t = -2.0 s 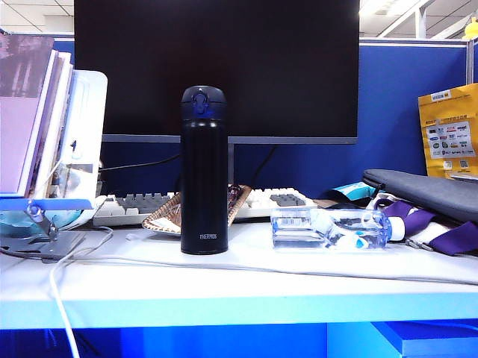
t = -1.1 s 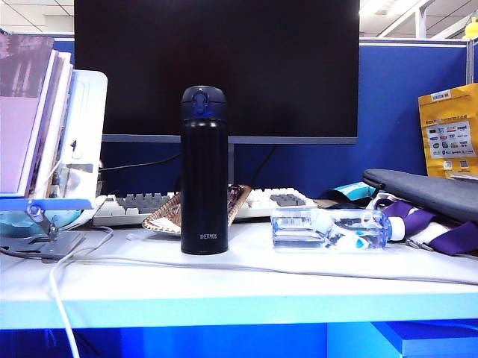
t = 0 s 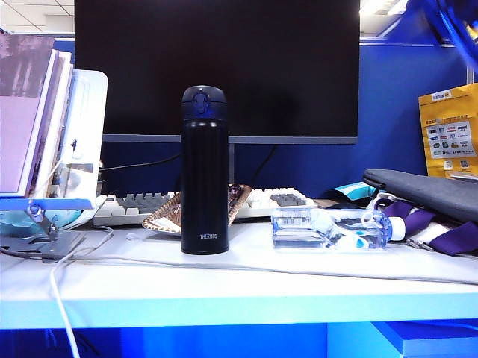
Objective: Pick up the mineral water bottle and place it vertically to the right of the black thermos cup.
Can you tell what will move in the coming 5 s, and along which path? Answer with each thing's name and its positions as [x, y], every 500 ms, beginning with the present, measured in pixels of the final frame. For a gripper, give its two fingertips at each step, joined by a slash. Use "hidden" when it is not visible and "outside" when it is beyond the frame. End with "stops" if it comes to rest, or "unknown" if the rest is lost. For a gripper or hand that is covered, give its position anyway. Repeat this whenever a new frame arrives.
clear mineral water bottle: [336, 229] [336, 229] [336, 229] [328, 228] [303, 224] [284, 220] [278, 219] stops
robot's right gripper: [374, 53]/[374, 53] [388, 173]/[389, 174] [383, 206]/[384, 206] [380, 226]/[381, 227] [350, 218]/[351, 219] [315, 186]/[332, 201] [291, 149]/[320, 183] [291, 162]/[323, 193] [286, 181]/[317, 212] [280, 202]/[312, 234] [279, 197]/[310, 229]

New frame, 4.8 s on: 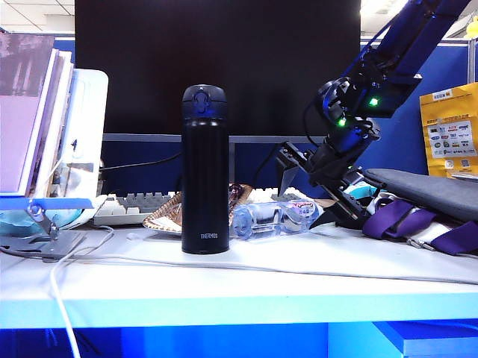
clear mineral water bottle: [278, 219] [269, 219] [263, 216] [262, 191] [274, 122] [301, 18] hidden hidden hidden [309, 61] [302, 112]
robot's right gripper: [280, 197]/[311, 230] [278, 200]/[303, 228] [270, 202]/[285, 223] [262, 171]/[280, 187] [266, 117]/[285, 128] outside outside outside outside [294, 28]/[317, 33] [283, 83]/[306, 85]

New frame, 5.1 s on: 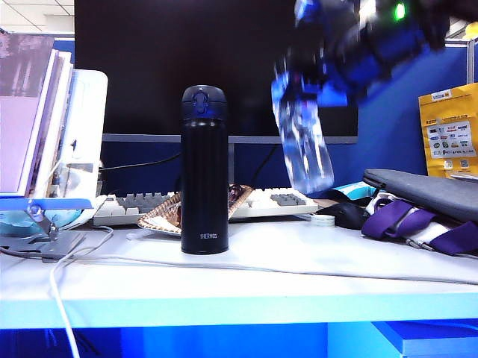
clear mineral water bottle: [300, 129] [267, 140] [260, 152] [257, 167] [253, 181] [252, 184] [252, 173] [255, 160] [254, 177] [255, 184] [255, 186]
robot's right gripper: [281, 100]/[304, 101] [249, 112]/[273, 113] [247, 120]/[271, 120] [241, 141]/[265, 142] [236, 160]/[260, 160] [230, 153]/[262, 153] [230, 147]/[264, 147] [233, 128]/[267, 130] [233, 143]/[267, 144] [232, 146]/[267, 147] [228, 128]/[271, 131]

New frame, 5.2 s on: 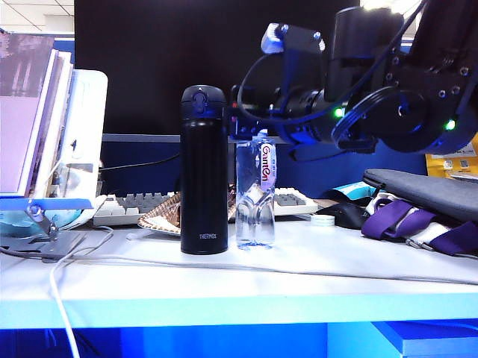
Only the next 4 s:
robot's right gripper: [229, 115]/[272, 120] outside outside outside outside outside outside outside outside

